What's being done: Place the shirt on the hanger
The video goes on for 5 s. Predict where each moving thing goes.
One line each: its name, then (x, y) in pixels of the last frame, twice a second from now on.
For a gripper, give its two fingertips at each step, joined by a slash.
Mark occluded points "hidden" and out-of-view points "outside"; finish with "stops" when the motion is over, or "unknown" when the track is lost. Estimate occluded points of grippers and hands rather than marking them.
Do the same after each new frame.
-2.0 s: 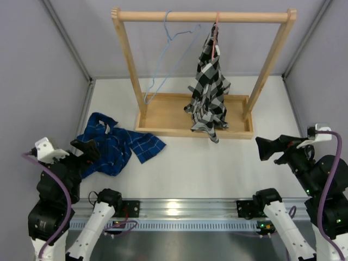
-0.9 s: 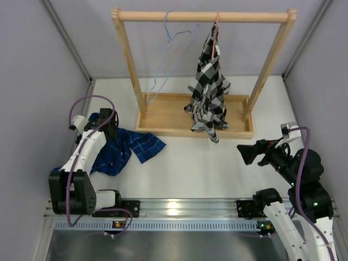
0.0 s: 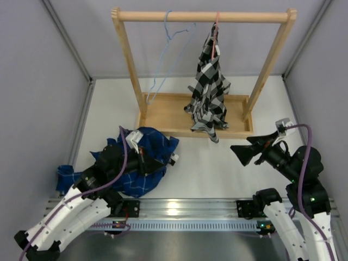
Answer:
blue plaid shirt: (129, 164) (135, 170) (134, 170) (140, 166) (159, 156) (166, 160) (167, 172) stops
robot's left gripper: (163, 164)/(163, 164) (168, 177)/(168, 177) (163, 161)/(163, 161) (154, 154)/(154, 154) (112, 114)/(112, 115) (160, 161)/(163, 163) (152, 135)/(171, 140) (169, 143)/(186, 154) (189, 150)/(198, 164) (190, 165)/(193, 170) (185, 152)/(185, 152)
robot's right gripper: (232, 145)/(247, 138) (202, 174)/(210, 165) (180, 161)/(193, 154) (173, 146)/(173, 145) (193, 88)/(193, 88) (198, 161)/(198, 161) (206, 153)/(206, 153) (220, 155)/(220, 155) (222, 166)/(222, 166) (224, 165)/(224, 165) (219, 154)/(219, 154)

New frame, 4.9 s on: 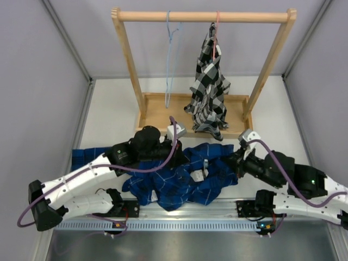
light blue wire hanger: (172, 58) (172, 58) (168, 57) (173, 58) (171, 56) (188, 57) (176, 56) (179, 58) (178, 55) (180, 50) (184, 51)
robot's left gripper: (188, 159)/(189, 160) (170, 143)/(170, 143) (163, 153)/(163, 153) (171, 156)/(171, 156) (173, 159)/(173, 159) (174, 159)/(174, 159) (174, 159)/(174, 159) (174, 159)/(175, 159) (174, 158)/(175, 158) (172, 156)/(172, 156) (170, 155)/(170, 155)
robot's right gripper: (221, 157)/(221, 157) (210, 151)/(215, 148) (186, 113)/(205, 105) (156, 85)/(176, 79) (180, 73)/(182, 72) (178, 74)/(180, 74) (178, 83)/(180, 82) (181, 79)/(182, 79) (184, 76)/(184, 76) (186, 68)/(187, 68) (191, 58)/(191, 58)

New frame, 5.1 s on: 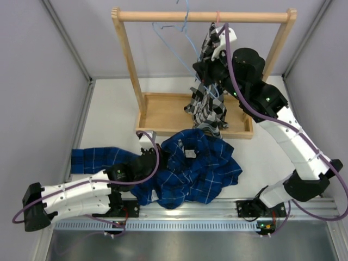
blue plaid shirt: (172, 168) (169, 166) (167, 165) (166, 165) (157, 163) (156, 161) (155, 164) (155, 159) (152, 164) (147, 162) (147, 167)
light blue wire hanger: (186, 53) (194, 99) (212, 145) (210, 153) (191, 150) (197, 152) (193, 151) (191, 148) (183, 149) (171, 148) (179, 167)
robot's left gripper: (168, 153)/(169, 153) (162, 139)/(162, 139) (158, 137)/(158, 137) (168, 139)/(168, 139) (177, 139)/(177, 139) (155, 123)/(155, 123) (168, 142)/(168, 142) (150, 127)/(150, 127) (160, 140)/(160, 140) (148, 128)/(148, 129) (151, 146)/(152, 147)
robot's right gripper: (193, 65)/(193, 65) (210, 114)/(210, 114) (229, 158)/(229, 158) (222, 163)/(222, 163) (205, 166)/(205, 165) (212, 168)/(212, 168) (207, 165)/(207, 165) (211, 165)/(211, 165) (197, 163)/(197, 162) (188, 161)/(188, 161) (204, 181)/(203, 181)

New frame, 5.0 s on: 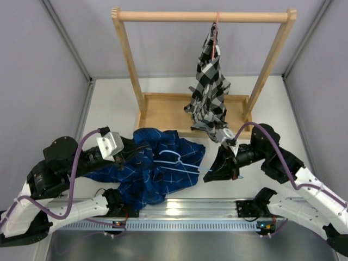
light blue wire hanger: (179, 167) (179, 162) (182, 155) (182, 149) (183, 148) (182, 148) (184, 146) (188, 146) (192, 149) (185, 161) (181, 161)
robot's left gripper: (149, 143)/(149, 144) (174, 153)/(174, 153) (167, 141)/(168, 142) (170, 141)/(170, 141) (166, 139)/(166, 139) (168, 146)/(169, 150) (153, 126)/(165, 150) (140, 134)/(154, 152) (150, 135)/(150, 135) (142, 128)/(142, 128) (146, 136)/(146, 136)
robot's right gripper: (203, 179)/(203, 179) (198, 171)/(198, 171) (198, 163)/(198, 163) (196, 158)/(196, 158) (198, 161)/(198, 161) (198, 164)/(198, 163) (197, 157)/(197, 157) (199, 156)/(199, 156) (205, 159)/(205, 159) (200, 172)/(200, 172) (195, 173)/(195, 173)

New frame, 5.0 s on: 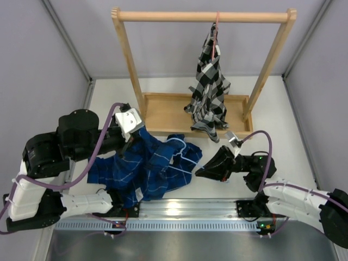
light blue wire hanger: (181, 162) (181, 157) (183, 156) (184, 150) (184, 148) (183, 153) (183, 156) (176, 159) (170, 156) (166, 145) (164, 129)
robot's left gripper: (144, 136)/(144, 136) (142, 135)/(143, 136) (120, 112)/(141, 130) (114, 117)/(130, 142) (145, 120)/(152, 140) (158, 139)/(159, 143) (170, 146)/(170, 151) (168, 153)/(168, 156) (172, 156)/(171, 157) (162, 142)/(162, 143) (159, 128)/(160, 129)
robot's right gripper: (196, 173)/(196, 173) (195, 169)/(195, 169) (199, 167)/(199, 167) (199, 160)/(199, 160) (199, 159)/(199, 159) (200, 163)/(200, 163) (200, 167)/(200, 167) (189, 165)/(189, 165) (184, 165)/(184, 165) (215, 164)/(215, 139) (186, 162)/(189, 157)

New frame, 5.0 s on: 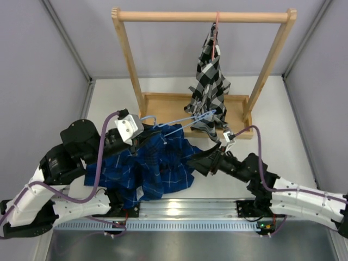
blue plaid shirt: (143, 165) (142, 163) (142, 162) (143, 161) (149, 157) (151, 156) (153, 154) (150, 152) (148, 152) (151, 157) (159, 170)
light blue wire hanger: (165, 129) (160, 127) (157, 126) (150, 128) (147, 132) (147, 131) (148, 128) (144, 127) (146, 127) (164, 136) (177, 165)
robot's left gripper: (160, 128)/(160, 129) (155, 127)/(156, 128) (155, 126)/(156, 127) (134, 135)/(135, 136) (138, 139)/(139, 140) (138, 137)/(139, 138) (143, 137)/(144, 138) (143, 137)/(144, 138) (131, 122)/(132, 123) (164, 132)/(164, 133) (182, 166)/(182, 167)
robot's right gripper: (187, 161)/(190, 156) (174, 158)/(177, 156) (169, 149)/(170, 149) (186, 122)/(186, 122) (192, 111)/(192, 111) (190, 105)/(190, 105) (192, 100)/(193, 100) (184, 102)/(185, 101) (172, 138)/(172, 138) (188, 165)/(190, 158) (206, 174)/(204, 152)

